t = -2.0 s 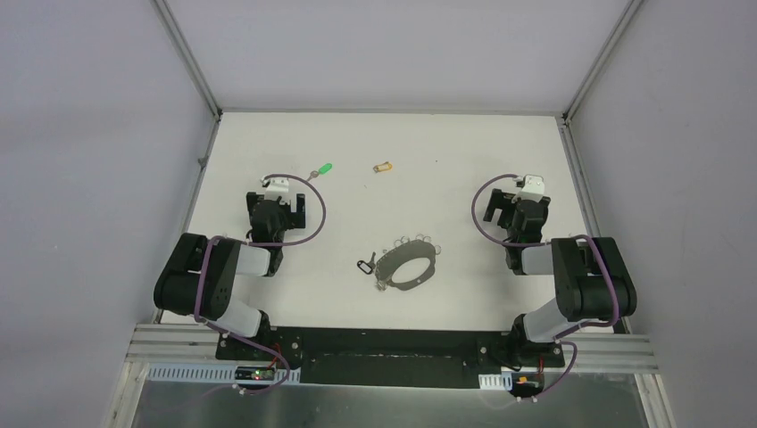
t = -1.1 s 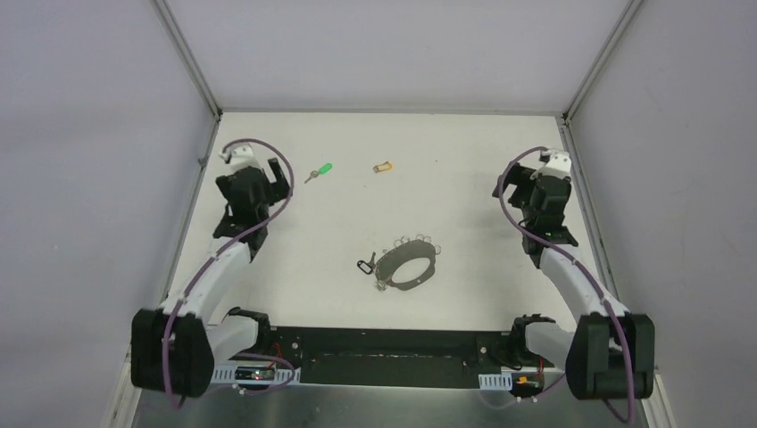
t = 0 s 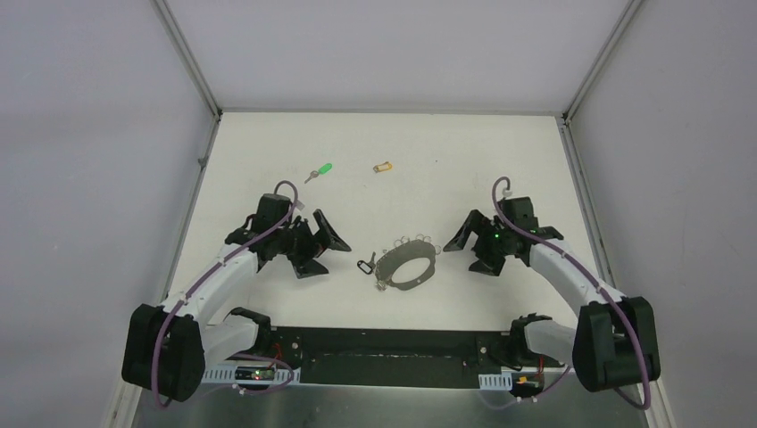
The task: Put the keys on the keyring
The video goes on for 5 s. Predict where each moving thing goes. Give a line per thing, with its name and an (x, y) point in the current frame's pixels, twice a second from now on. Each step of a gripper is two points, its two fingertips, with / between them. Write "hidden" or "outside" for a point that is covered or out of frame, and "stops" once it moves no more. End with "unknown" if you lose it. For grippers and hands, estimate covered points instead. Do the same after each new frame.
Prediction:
robot's left gripper: (330, 266)/(349, 247) (350, 257)/(369, 245) (350, 250)/(364, 242) (351, 251)/(364, 243) (357, 264)/(372, 256) (366, 268)/(383, 262) (351, 271)/(368, 265) (324, 278)/(342, 271) (319, 282)/(338, 275) stops
robot's right gripper: (445, 248)/(468, 267) (417, 255)/(438, 263) (419, 250)/(437, 254) (401, 258)/(419, 261) (416, 252)/(434, 255) (418, 242)/(437, 239) (410, 249)/(426, 241) (376, 245)/(387, 239) (363, 250)/(372, 245) (369, 253)/(376, 248) (373, 255)/(375, 253)

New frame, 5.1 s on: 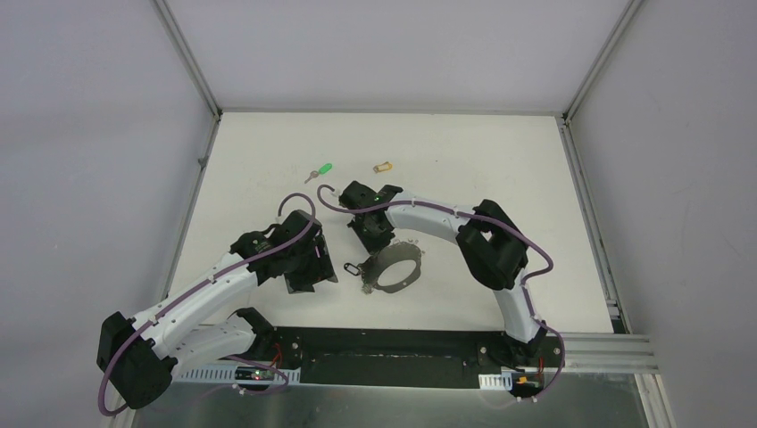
large metal keyring with attached tagged keys: (392, 267) (390, 265) (388, 259) (389, 261) (396, 275) stops
robot's left gripper: (316, 285)/(335, 278) (313, 277)/(333, 271) (320, 256)/(339, 256) (350, 239)/(364, 250) (378, 246)/(381, 262) (387, 253)/(388, 269) (397, 266)/(397, 274) (401, 266)/(401, 271) (405, 271)/(405, 271) (404, 270)/(404, 270) (399, 268)/(399, 268)
robot's right gripper: (375, 254)/(375, 254) (375, 243)/(375, 243) (386, 246)/(386, 246) (401, 255)/(401, 255) (404, 263)/(404, 263) (400, 272)/(400, 271) (400, 271)/(400, 271) (401, 272)/(401, 271) (403, 274)/(403, 274) (403, 273)/(403, 273) (407, 280)/(410, 256)

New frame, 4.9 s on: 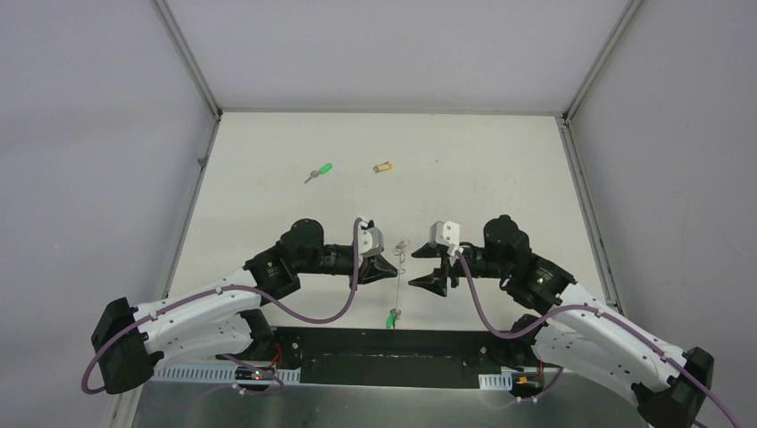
robot's right gripper: (408, 281)/(411, 256) (401, 270)/(402, 263) (398, 266)/(398, 266) (402, 270)/(402, 270) (402, 268)/(402, 268) (401, 269)/(401, 269) (401, 268)/(401, 268) (401, 268)/(401, 268) (401, 268)/(401, 268) (401, 267)/(401, 267) (404, 276)/(409, 237)

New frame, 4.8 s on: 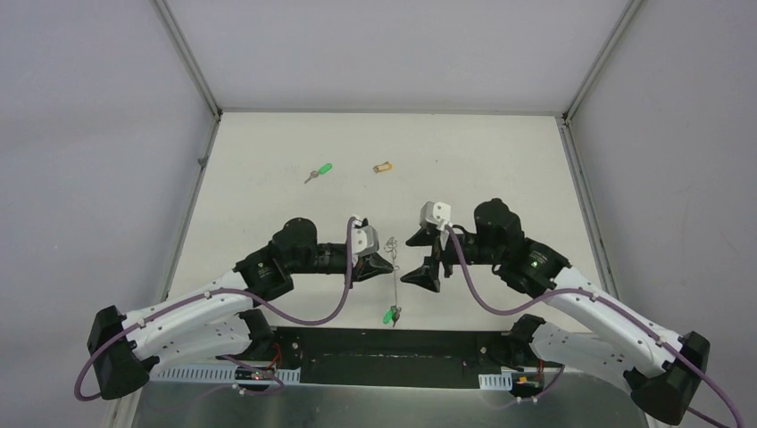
large metal keyring with attached tagged keys: (394, 278) (374, 275) (375, 274) (395, 266) (394, 265) (394, 267) (396, 269) (400, 273) (405, 277) (401, 284) (402, 285)
robot's left gripper: (394, 265)/(394, 265) (374, 267)/(374, 267) (374, 264)/(374, 264) (393, 251)/(393, 251) (391, 251)/(391, 251) (390, 252)/(390, 252) (389, 252)/(389, 252) (378, 244)/(382, 260) (391, 258)/(392, 272) (401, 261)/(401, 267) (403, 264)/(403, 264)
robot's right gripper: (401, 277)/(405, 244) (405, 274)/(411, 232) (402, 275)/(407, 236) (399, 265)/(400, 245) (397, 259)/(398, 246) (394, 256)/(395, 250) (390, 254)/(390, 254) (396, 262)/(396, 261) (402, 265)/(402, 265) stops

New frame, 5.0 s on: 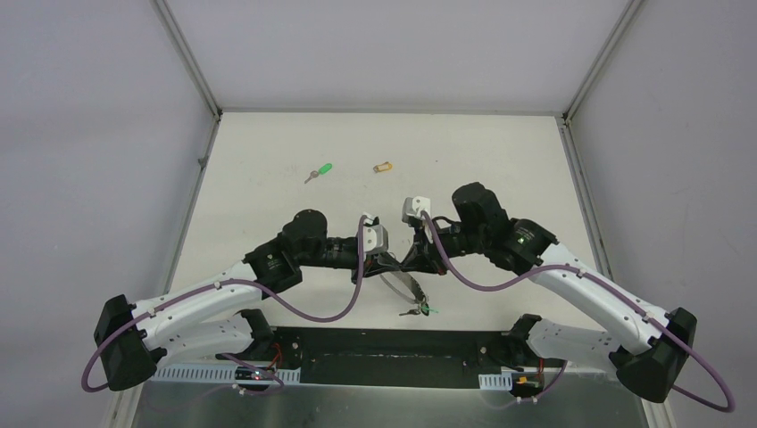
large metal keyring with attached tagged keys: (402, 285) (402, 274) (395, 269) (394, 270) (391, 267) (392, 263) (392, 261) (390, 261) (377, 267) (376, 268) (385, 274)
robot's left gripper: (403, 264)/(403, 264) (399, 258)/(399, 258) (394, 255)/(394, 255) (392, 249)/(392, 249) (389, 246)/(389, 246) (389, 240)/(389, 240) (386, 234)/(386, 234) (385, 236)/(385, 236) (387, 251)/(387, 251) (390, 256)/(390, 256) (391, 258)/(391, 258)
robot's right gripper: (401, 268)/(401, 266) (401, 274)/(408, 244) (401, 264)/(405, 252) (400, 260)/(400, 259) (397, 257)/(397, 257) (399, 254)/(399, 254) (399, 251)/(399, 251) (397, 250)/(398, 248) (399, 263)/(407, 230) (392, 261)/(393, 248) (388, 260)/(388, 256)

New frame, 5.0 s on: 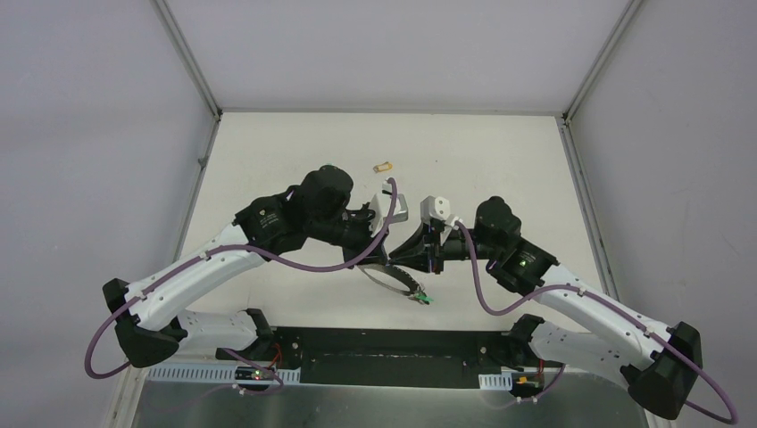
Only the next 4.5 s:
large metal keyring with attached tagged keys: (386, 274) (384, 265) (386, 252) (391, 258) (391, 264) (391, 263) (391, 265) (388, 265) (381, 257) (377, 261)
robot's left gripper: (391, 258)/(391, 258) (391, 258)/(391, 258) (378, 245)/(383, 257) (390, 244)/(394, 255) (388, 246)/(390, 252) (391, 249)/(391, 251) (390, 249)/(390, 249) (388, 250)/(388, 250) (378, 246)/(378, 246) (372, 248)/(372, 248)
robot's right gripper: (388, 260)/(388, 256) (389, 259)/(389, 259) (391, 243)/(391, 243) (391, 244)/(391, 244) (390, 246)/(390, 246) (390, 247)/(390, 247) (390, 248)/(390, 248) (390, 254)/(391, 242) (389, 258)/(397, 227) (382, 257)/(392, 231)

